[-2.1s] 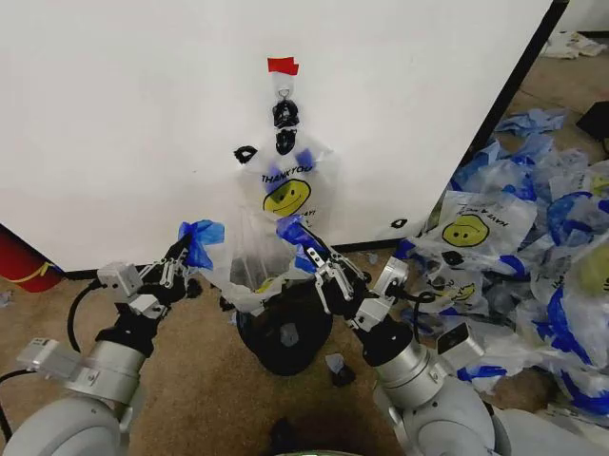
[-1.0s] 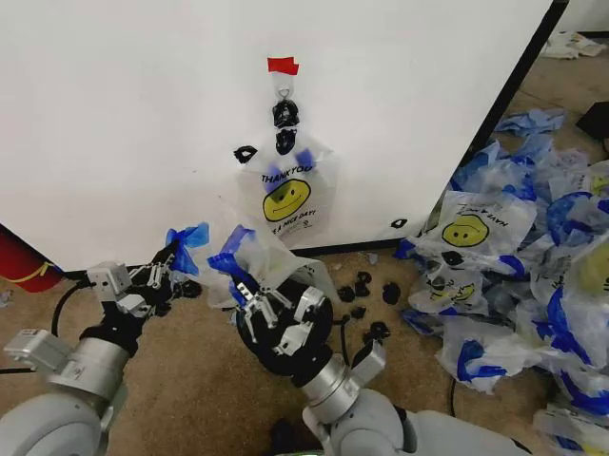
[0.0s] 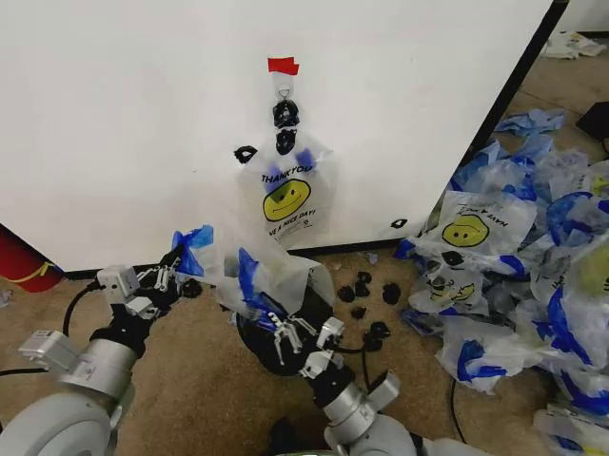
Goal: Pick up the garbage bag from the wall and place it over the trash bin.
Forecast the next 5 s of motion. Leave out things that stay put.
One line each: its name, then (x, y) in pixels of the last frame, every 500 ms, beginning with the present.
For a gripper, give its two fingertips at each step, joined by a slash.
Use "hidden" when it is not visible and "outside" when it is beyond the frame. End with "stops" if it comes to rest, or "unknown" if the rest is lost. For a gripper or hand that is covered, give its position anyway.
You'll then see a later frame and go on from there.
translucent smiley bag with blue handles: (259, 270) (260, 278) (259, 280) (261, 281) (265, 281) (275, 282) (285, 288) (289, 292) (277, 289) (270, 292) (272, 294)
robot's left gripper: (181, 245)/(181, 245) (182, 244)/(182, 244) (182, 242)/(182, 242) (188, 247)/(188, 247) (193, 255)/(193, 255) (204, 269)/(204, 269) (225, 270)/(225, 270) (235, 276)/(235, 276) (224, 273)/(224, 273) (223, 275)/(223, 275) (218, 274)/(218, 274)
robot's right gripper: (266, 296)/(266, 296) (264, 313)/(264, 313) (280, 313)/(280, 313) (308, 297)/(308, 297) (330, 292)/(330, 292) (356, 273)/(355, 273) (374, 256)/(374, 256) (379, 263)/(379, 263) (339, 271)/(339, 271) (329, 291)/(329, 291) (304, 297)/(304, 297)

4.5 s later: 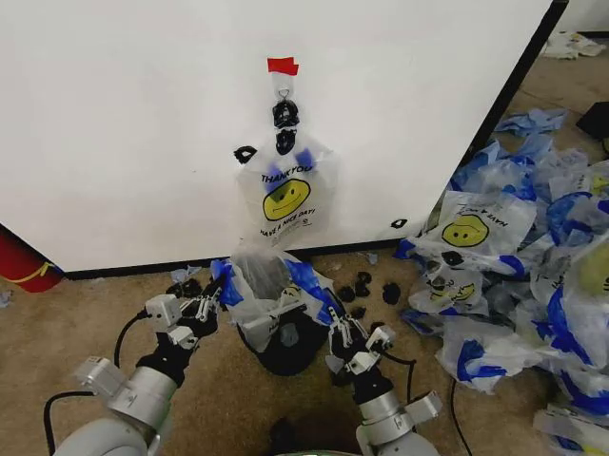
translucent smiley bag with blue handles: (270, 292) (272, 294) (275, 296) (278, 298) (270, 298) (280, 296) (285, 295) (284, 299) (288, 305) (288, 315) (290, 325)
robot's left gripper: (223, 275)/(223, 275) (218, 274)/(218, 274) (219, 276)/(219, 276) (225, 289)/(225, 289) (216, 285)/(217, 285) (220, 286)/(220, 286) (221, 289)/(221, 289) (217, 299)/(217, 298) (221, 313)/(221, 313) (223, 328)/(223, 328) (224, 337)/(224, 337)
robot's right gripper: (329, 291)/(329, 291) (304, 297)/(304, 297) (321, 302)/(321, 302) (341, 295)/(341, 295) (299, 296)/(299, 296) (357, 283)/(357, 283) (366, 274)/(366, 274) (362, 283)/(362, 283) (362, 301)/(362, 301) (364, 319)/(364, 319) (363, 331)/(363, 331)

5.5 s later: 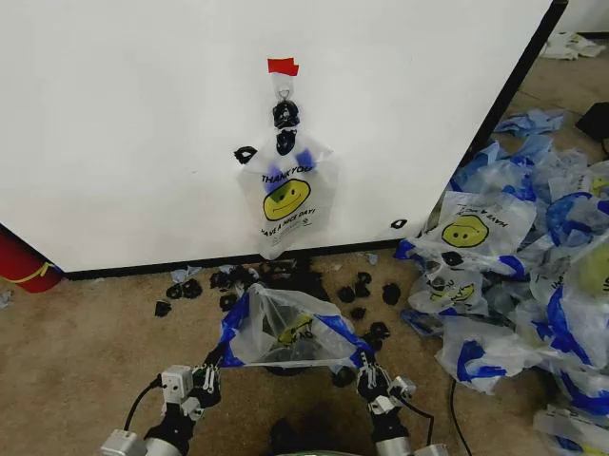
translucent smiley bag with blue handles: (288, 330) (290, 331) (290, 332) (288, 332) (287, 334) (283, 334) (283, 334) (281, 335) (281, 337) (283, 343) (284, 345)
robot's left gripper: (224, 342)/(224, 342) (223, 343)/(223, 343) (222, 343)/(222, 343) (219, 347)/(219, 347) (219, 353)/(219, 353) (215, 353)/(215, 353) (216, 351)/(217, 352) (216, 351)/(216, 351) (218, 360)/(218, 360) stops
robot's right gripper: (364, 341)/(364, 341) (367, 342)/(367, 342) (369, 341)/(369, 341) (369, 337)/(369, 337) (365, 336)/(365, 336) (356, 341)/(356, 341) (356, 340)/(355, 340) (349, 341)/(349, 341) (350, 341)/(350, 341) (351, 341)/(351, 341) (354, 336)/(354, 336)

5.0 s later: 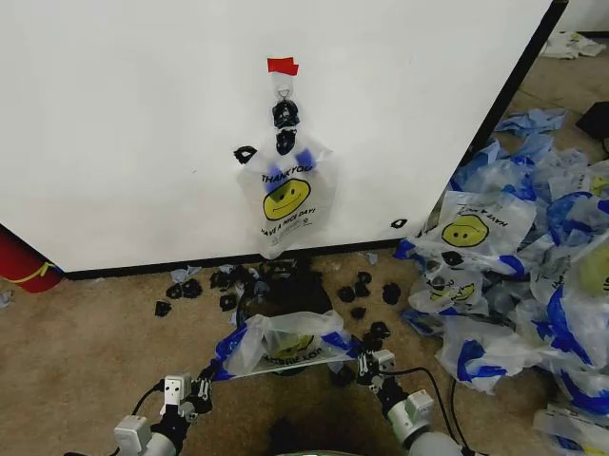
robot's left gripper: (214, 361)/(214, 361) (212, 363)/(213, 363) (211, 361)/(211, 361) (212, 363)/(212, 363) (211, 363)/(211, 363) (207, 360)/(210, 360) (199, 360)/(220, 360) (192, 362)/(226, 362) (190, 362)/(224, 363) stops
robot's right gripper: (354, 336)/(354, 336) (356, 336)/(356, 336) (356, 334)/(356, 334) (358, 333)/(358, 333) (359, 333)/(359, 333) (363, 331)/(357, 333) (371, 330)/(348, 336) (367, 334)/(344, 342) (365, 338)/(342, 346) (364, 342)/(343, 352) (361, 345)/(341, 356)

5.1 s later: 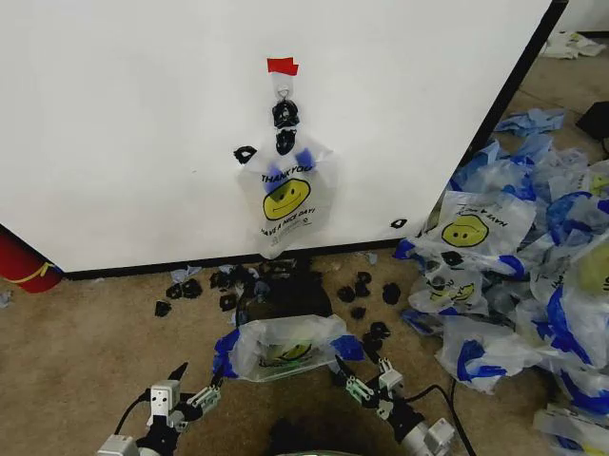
robot's left gripper: (187, 364)/(222, 365) (182, 350)/(218, 351) (182, 300)/(219, 303) (212, 253)/(242, 264) (205, 260)/(227, 271) (238, 246)/(253, 245) (268, 252)/(278, 255) (272, 266)/(280, 271) (267, 275)/(271, 280) (266, 280)/(270, 284) (275, 279)/(278, 283)
robot's right gripper: (359, 344)/(339, 356) (359, 341)/(339, 354) (356, 341)/(335, 354) (359, 319)/(338, 331) (359, 315)/(338, 325) (359, 310)/(338, 319) (362, 309)/(342, 318) (363, 310)/(344, 317) stops

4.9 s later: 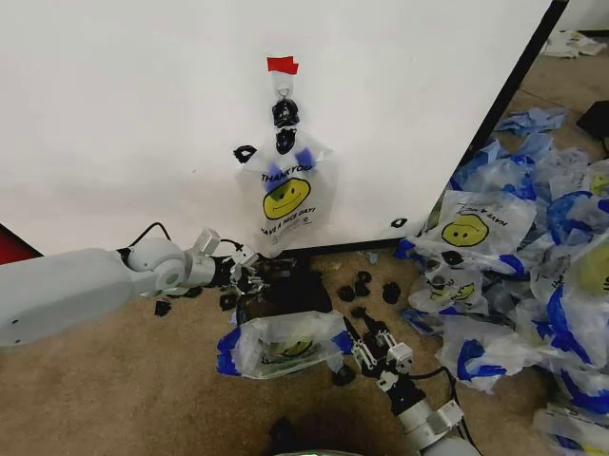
translucent smiley bag with blue handles: (286, 345) (286, 345) (286, 345) (286, 345) (286, 345) (286, 345) (286, 345) (286, 345) (285, 345) (284, 345) (282, 333)
round black trash bin: (285, 324) (285, 324) (285, 324) (285, 324) (285, 324) (285, 324) (285, 324) (285, 324) (284, 324) (283, 323) (277, 313)
robot's left gripper: (274, 279)/(277, 283) (276, 280)/(276, 280) (269, 273)/(269, 273) (272, 273)/(272, 273) (266, 261)/(277, 271) (251, 264)/(271, 282) (254, 268)/(273, 286) (259, 271)/(273, 284) (269, 279)/(272, 282) (270, 280)/(270, 280) (250, 270)/(251, 270)
robot's right gripper: (361, 313)/(348, 318) (362, 312)/(350, 317) (361, 312)/(352, 315) (360, 311)/(351, 314) (360, 310)/(351, 313) (362, 310)/(352, 314) (373, 308)/(345, 318) (378, 309)/(345, 322) stops

